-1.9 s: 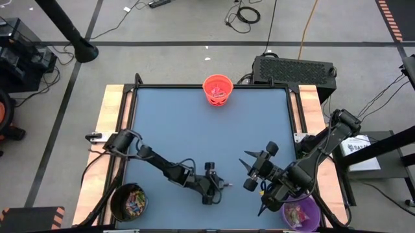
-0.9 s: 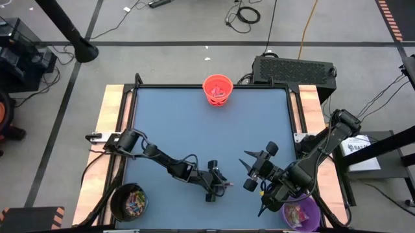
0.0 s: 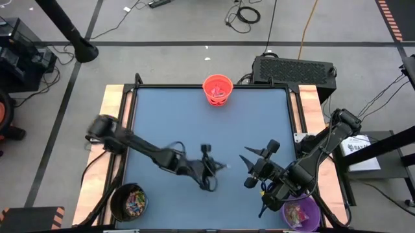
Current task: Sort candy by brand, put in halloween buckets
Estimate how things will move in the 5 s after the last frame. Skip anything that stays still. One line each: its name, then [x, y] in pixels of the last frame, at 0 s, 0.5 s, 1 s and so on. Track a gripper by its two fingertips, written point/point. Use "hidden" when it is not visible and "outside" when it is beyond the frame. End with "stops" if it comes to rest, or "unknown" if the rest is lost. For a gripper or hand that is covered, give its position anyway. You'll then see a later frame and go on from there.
small wrapped candy: [226, 166] [206, 138] [202, 151] [199, 140] [171, 115] [163, 114] [159, 170] [143, 195] hidden hidden hidden
robot's left gripper: [223, 166]/[223, 168] [202, 138]/[203, 140] [198, 150]/[197, 152] [196, 140]/[196, 142] [162, 106]/[163, 108] [158, 112]/[159, 114] [155, 168]/[155, 170] [128, 206]/[128, 208] [128, 197]/[127, 208] [127, 195]/[127, 205] [128, 188]/[125, 198]
robot's right gripper: [240, 155]/[245, 148] [242, 128]/[248, 121] [237, 134]/[241, 127] stops

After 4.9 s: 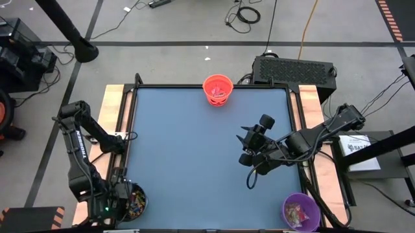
robot's left gripper: [128, 190]/[125, 201] [127, 183]/[126, 194] [128, 184]/[127, 195] [129, 183]/[128, 194] [139, 183]/[137, 195] [150, 123]/[150, 123] [157, 127]/[157, 128] [192, 136]/[192, 137] [176, 122]/[176, 122] [171, 138]/[171, 138] [170, 143]/[170, 144]
robot's right gripper: [237, 135]/[241, 127] [237, 135]/[241, 128] [237, 135]/[241, 128] [237, 136]/[241, 129] [237, 136]/[241, 129] [239, 149]/[239, 141] [244, 146]/[244, 146] [243, 148]/[243, 148] [239, 143]/[239, 143] [243, 140]/[243, 140] [243, 138]/[243, 138]

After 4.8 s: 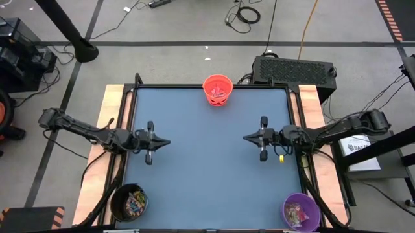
robot's left gripper: [170, 143]/[170, 143] [169, 141]/[169, 142] [166, 139]/[166, 139] [163, 135]/[163, 136] stops
robot's right gripper: [243, 138]/[243, 138] [244, 141]/[244, 141] [246, 139]/[246, 139] [252, 137]/[252, 137] [257, 135]/[257, 135] [258, 133]/[258, 133] [258, 133]/[258, 133] [258, 134]/[258, 134] [259, 136]/[259, 136] [260, 138]/[260, 138] [260, 140]/[260, 140]

